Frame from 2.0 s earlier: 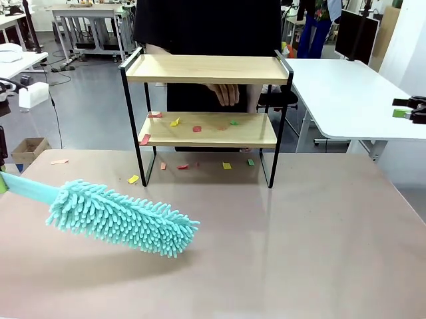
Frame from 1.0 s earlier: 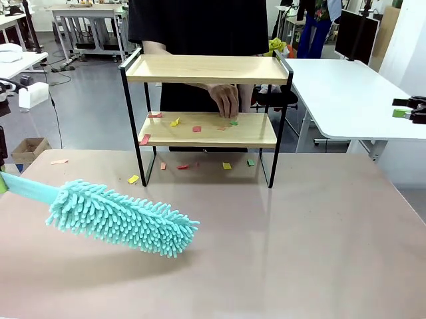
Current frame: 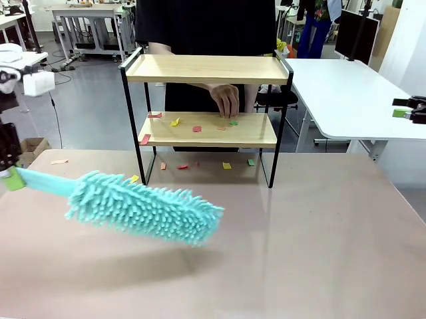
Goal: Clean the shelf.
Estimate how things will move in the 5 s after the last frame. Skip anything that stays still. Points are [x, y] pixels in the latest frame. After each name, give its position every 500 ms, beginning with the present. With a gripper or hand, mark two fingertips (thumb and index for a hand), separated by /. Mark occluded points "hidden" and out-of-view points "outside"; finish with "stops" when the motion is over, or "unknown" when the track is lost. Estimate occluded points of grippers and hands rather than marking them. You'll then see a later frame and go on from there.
turquoise microfiber duster: [125, 203] [176, 142] [201, 138] [204, 138] [228, 130] [248, 118] [254, 114] [260, 113] [256, 122] [257, 128] [254, 127]
hand on the left: [234, 108]/[236, 116] [229, 104]/[232, 106] [169, 133]/[166, 144] [171, 135]/[169, 145] outside [173, 138]/[171, 148] stops
robot's left gripper: [15, 190]/[18, 187] [76, 158]/[77, 157] [142, 158]/[138, 157] [147, 159]/[143, 159] [199, 155]/[194, 155] [234, 141]/[228, 142] [252, 136]/[246, 137] [268, 138]/[262, 138] [265, 150]/[260, 151] [268, 160]/[263, 161] [268, 160]/[262, 161]

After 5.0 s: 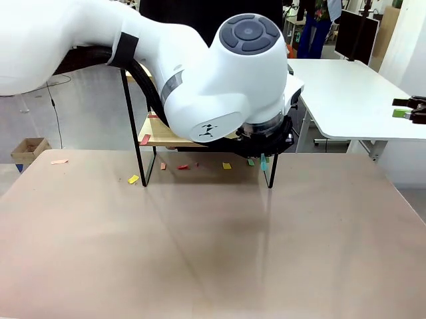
turquoise microfiber duster: [254, 127] [225, 125] [185, 123] [149, 117] [148, 112] [152, 108] [165, 109] [185, 115] [190, 132] [151, 170] [102, 212]
red paper strip: [145, 140] [145, 140] hidden hidden [132, 163] [129, 185] [128, 189] stops
red paper strip: [155, 116] hidden hidden hidden [135, 156] [135, 156] [135, 156] [135, 156] [135, 156] hidden [135, 156]
square red paper scrap: hidden hidden hidden [125, 151] [125, 175] stops
robot's left gripper: [268, 160]/[262, 161] [239, 157]/[234, 158] [194, 153]/[189, 153] [139, 147]/[134, 147] [139, 137]/[133, 137] [141, 139]/[136, 139] [140, 129]/[135, 128] [142, 139]/[138, 138] [125, 147]/[124, 145] [67, 173]/[68, 170] outside

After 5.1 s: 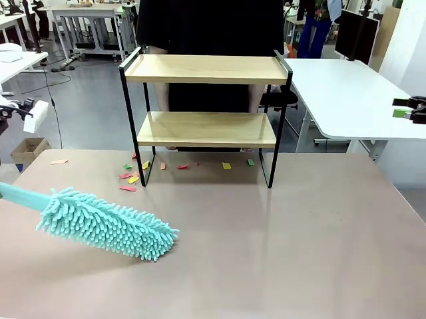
turquoise microfiber duster: [92, 221] [93, 221] [93, 221] [93, 221] [93, 221] [93, 221] [99, 220] [125, 213] [175, 195] [200, 185] [210, 186]
hand on the left: [174, 138]/[173, 148] [174, 138]/[173, 148] [183, 135]/[182, 146] [215, 129]/[217, 140] [225, 142]/[226, 152] [226, 148]/[225, 159] [226, 148]/[225, 159] [226, 148]/[225, 159] [200, 142]/[198, 152] [169, 137]/[167, 148] [173, 138]/[173, 149]
robot's left gripper: outside outside outside outside outside outside outside [13, 203]/[16, 199] [97, 198]/[96, 196] [152, 198]/[148, 196] [157, 200]/[153, 199]

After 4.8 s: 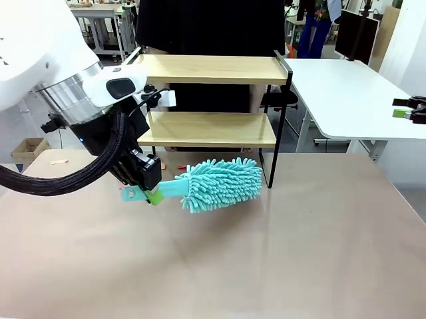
turquoise microfiber duster: [205, 185] [218, 186] [232, 186] [244, 181] [245, 179] [245, 177] [246, 175] [249, 177] [249, 184] [247, 187] [241, 183]
robot's left gripper: [158, 201]/[154, 200] [175, 207]/[170, 206] [212, 211]/[207, 210] [236, 210]/[230, 210] [245, 208]/[240, 208] [238, 198]/[232, 199] [249, 200]/[244, 200] [256, 205]/[251, 206] [259, 218]/[254, 218] [255, 226]/[250, 227] [254, 221]/[249, 222]

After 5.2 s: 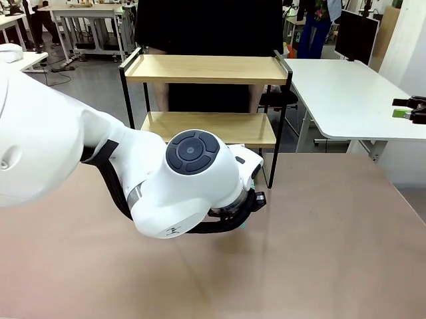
turquoise microfiber duster: [238, 181] [220, 179] [202, 178] [183, 175] [163, 171] [152, 169] [153, 168] [162, 166] [183, 167] [199, 169] [191, 175]
robot's left gripper: [249, 216]/[245, 216] [233, 219]/[228, 219] [210, 214]/[206, 215] [184, 211]/[180, 212] [156, 206]/[151, 206] [149, 197]/[144, 197] [148, 199]/[143, 199] [155, 187]/[150, 187] [168, 184]/[164, 184] [166, 188]/[163, 187] [147, 193]/[145, 191]

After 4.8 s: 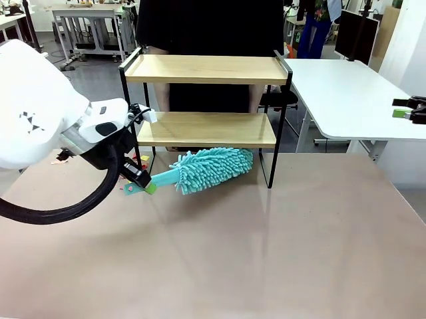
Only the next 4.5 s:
turquoise microfiber duster: [201, 172] [176, 180] [152, 189] [132, 195] [132, 196] [141, 188] [156, 174] [167, 167] [176, 163] [184, 160]
robot's left gripper: [155, 191]/[152, 189] [118, 200]/[117, 198] [51, 198]/[51, 195] [45, 193]/[46, 190] [45, 194]/[46, 191] [45, 194]/[46, 191] [59, 181]/[60, 179] [83, 177]/[85, 174] [96, 176]/[99, 173] [92, 179]/[95, 176]
robot's right gripper: [392, 104]/[393, 113] [392, 104]/[393, 113] [392, 104]/[393, 113] [392, 104]/[393, 113] [392, 104]/[393, 113] [392, 104]/[393, 113] [382, 85]/[388, 96] [354, 83]/[370, 92] [337, 100]/[355, 106] [339, 99]/[357, 106]

